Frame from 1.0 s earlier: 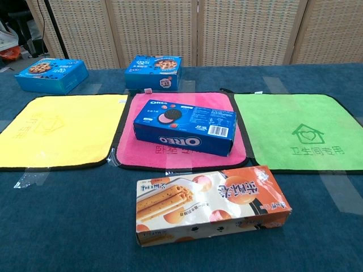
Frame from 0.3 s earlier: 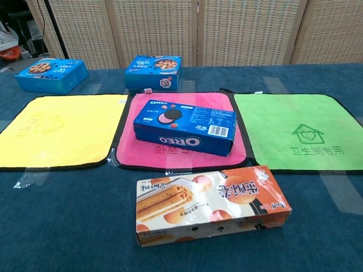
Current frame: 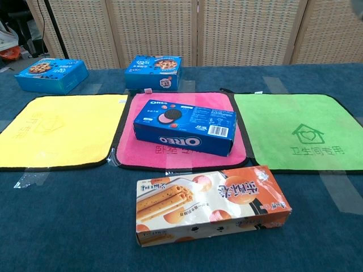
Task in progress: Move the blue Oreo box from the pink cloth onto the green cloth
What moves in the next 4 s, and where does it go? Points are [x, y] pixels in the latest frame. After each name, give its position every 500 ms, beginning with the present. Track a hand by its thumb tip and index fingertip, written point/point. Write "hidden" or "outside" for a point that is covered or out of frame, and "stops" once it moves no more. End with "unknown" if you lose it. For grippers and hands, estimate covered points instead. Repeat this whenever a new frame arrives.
blue Oreo box: [185, 128] [185, 128] [185, 128] [185, 128] [185, 128] [221, 121] [271, 112] [286, 110] [286, 110]
five-fingered robot hand: outside [221, 42]/[178, 43] [142, 93]/[116, 96] [135, 116]/[116, 118] [144, 128]/[127, 129] [185, 128]/[172, 135] [239, 112]/[225, 119] [257, 97]/[230, 96] [260, 75]/[212, 62]

